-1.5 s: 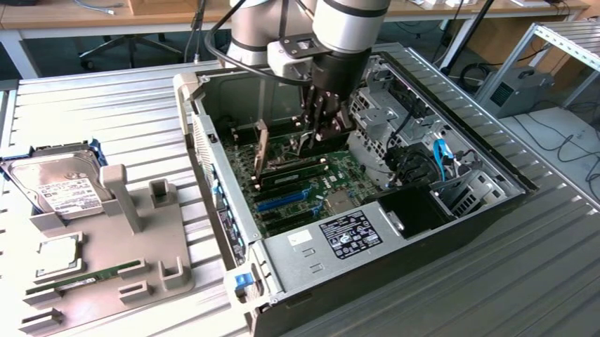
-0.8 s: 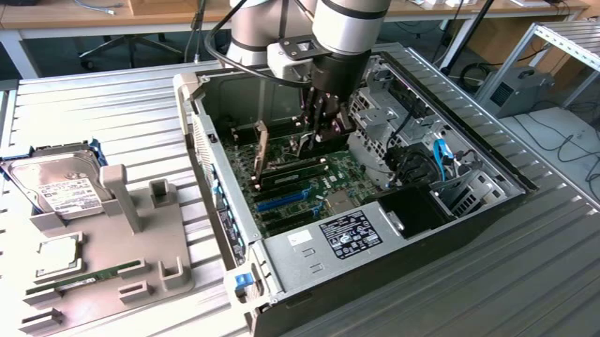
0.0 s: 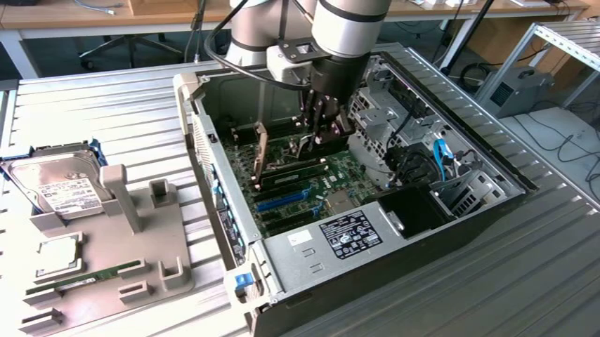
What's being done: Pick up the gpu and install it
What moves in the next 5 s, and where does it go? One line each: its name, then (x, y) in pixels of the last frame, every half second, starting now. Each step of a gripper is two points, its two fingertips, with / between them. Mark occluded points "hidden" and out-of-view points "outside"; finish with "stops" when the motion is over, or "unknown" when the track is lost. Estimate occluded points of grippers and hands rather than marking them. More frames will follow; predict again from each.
black graphics card: (304, 145) (303, 146) (303, 147) (303, 148) (303, 149) (303, 150) (303, 150) (303, 151) (302, 153) (301, 155) (300, 157)
gripper: (311, 140)/(316, 147) (311, 140)/(316, 148) (311, 141)/(315, 148) (311, 142)/(315, 149) (311, 143)/(315, 150) (311, 144)/(315, 151) (311, 145)/(315, 152) (311, 146)/(315, 153) (311, 146)/(315, 154) (306, 148)/(310, 156) (304, 150)/(309, 157)

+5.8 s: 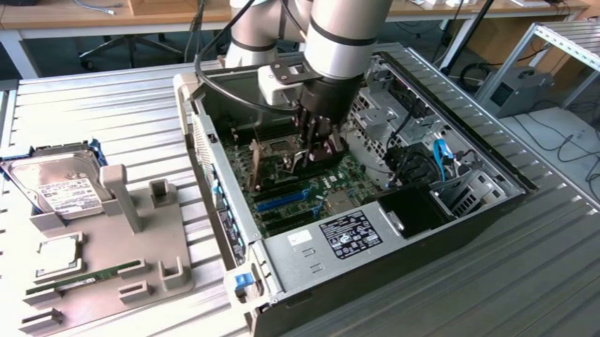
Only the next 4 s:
black graphics card: (298, 161) (298, 163) (298, 164) (297, 166) (296, 167) (295, 168) (294, 169) (292, 171) (288, 174)
gripper: (306, 155)/(310, 163) (308, 158)/(312, 166) (308, 161)/(312, 168) (308, 162)/(312, 170) (306, 163)/(310, 171) (304, 165)/(309, 172) (303, 166)/(307, 174) (300, 168)/(305, 176) (298, 172)/(302, 180)

